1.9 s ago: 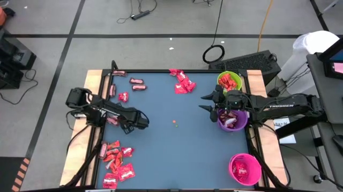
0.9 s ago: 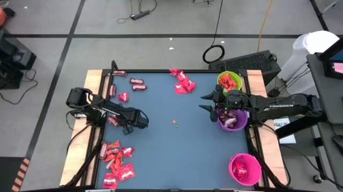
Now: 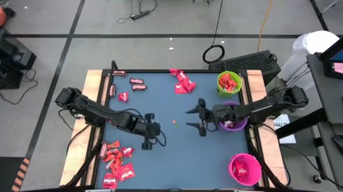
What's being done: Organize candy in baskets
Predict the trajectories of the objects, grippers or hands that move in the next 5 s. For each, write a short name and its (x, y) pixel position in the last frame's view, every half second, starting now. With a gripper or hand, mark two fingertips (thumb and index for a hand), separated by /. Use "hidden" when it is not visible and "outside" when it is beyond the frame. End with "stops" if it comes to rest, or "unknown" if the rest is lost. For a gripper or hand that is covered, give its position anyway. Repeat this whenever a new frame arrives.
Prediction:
small red candy: hidden (168, 134) (167, 136) (168, 135) (169, 134) (174, 128) (181, 117) (189, 106) hidden (229, 84) (229, 84)
robot's left gripper: (159, 134)/(158, 134) (169, 137)/(169, 138) (169, 138)/(169, 138) (171, 136)/(171, 136) (172, 135)/(172, 136) (172, 132)/(171, 136) (161, 129)/(159, 134) (159, 125)/(159, 130) stops
robot's right gripper: (185, 123)/(186, 113) (175, 133)/(174, 124) (171, 139)/(169, 133) (171, 143)/(169, 133) (169, 138)/(168, 131) (169, 137)/(169, 132) (170, 136)/(170, 132) (187, 107)/(188, 103) (219, 84)/(222, 81) (224, 79)/(227, 77) (226, 83)/(230, 79)

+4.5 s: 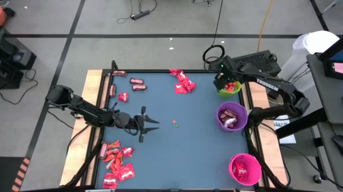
red candy packet: (189, 85) (189, 85) (189, 85) (189, 85) (189, 85) hidden hidden (190, 92) (212, 106) (224, 112) (226, 116)
robot's right gripper: (224, 79)/(227, 77) (226, 83)/(230, 79) (213, 82)/(220, 77) (197, 89)/(201, 82) (187, 90)/(192, 84) (187, 89)/(192, 84) (189, 87)/(190, 86) (192, 96)/(192, 96) (218, 110)/(218, 110) (231, 117)/(232, 117) (231, 121)/(231, 120)

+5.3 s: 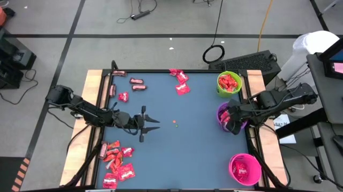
red candy packet: (227, 116) (227, 116) (227, 116) (230, 128) (229, 146) (235, 158) (237, 164) hidden hidden (246, 175) (246, 175)
pink basket: (245, 169) (245, 169) (245, 169) (245, 169) (245, 169) (248, 175) stops
robot's right gripper: (230, 122)/(231, 121) (230, 121)/(230, 120) (231, 122)/(231, 122) (234, 134)/(234, 134) (233, 150)/(233, 149) (238, 167)/(239, 167) (242, 173)/(243, 172) (252, 177)/(252, 177) (250, 178)/(255, 176) (219, 142)/(222, 138) (208, 124)/(214, 115)

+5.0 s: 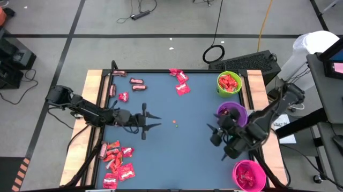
red candy packet: (182, 89) (182, 89) (182, 89) (182, 89) (182, 89) (182, 90) (185, 96) (187, 103) (204, 134) (217, 146) (230, 158)
robot's right gripper: (208, 124)/(214, 115) (195, 109)/(203, 101) (183, 98)/(190, 91) (182, 90)/(188, 86) (181, 90)/(186, 86) (181, 94)/(184, 92) (182, 92)/(182, 92) (189, 102)/(189, 101) (206, 128)/(206, 128) (225, 151)/(225, 151) (251, 171)/(252, 171)

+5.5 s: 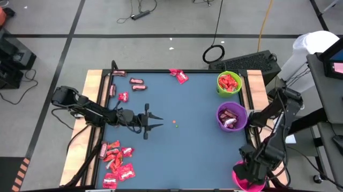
red candy packet: (182, 77) (182, 77) (182, 77) (182, 77) (182, 77) (182, 77) (182, 77) (182, 78) (183, 86) (197, 120) (217, 145)
robot's right gripper: (250, 173)/(255, 170) (218, 150)/(223, 145) (203, 120)/(207, 114) (187, 94)/(196, 86) (180, 82)/(187, 76) (178, 75)/(183, 71) (180, 80)/(185, 76) (182, 78)/(182, 78) (182, 88)/(183, 87) (198, 125)/(199, 123) (220, 150)/(221, 148)

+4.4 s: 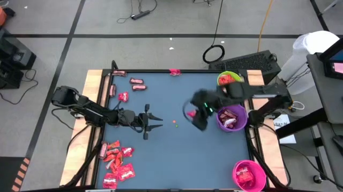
red candy packet: (193, 114) (213, 141) (233, 158) (243, 173) hidden (245, 174) stops
hand on the right: outside outside outside outside outside outside outside outside (196, 189)/(202, 181) (192, 183)/(197, 174) (187, 177)/(193, 168)
robot's right gripper: (194, 117)/(195, 115) (215, 145)/(216, 143) (236, 162)/(237, 160) (250, 177)/(253, 175) (240, 171)/(247, 168) (206, 140)/(211, 134) (200, 116)/(204, 109) (182, 97)/(184, 91) (180, 80)/(183, 74) (176, 71)/(179, 67) (174, 74)/(176, 68)

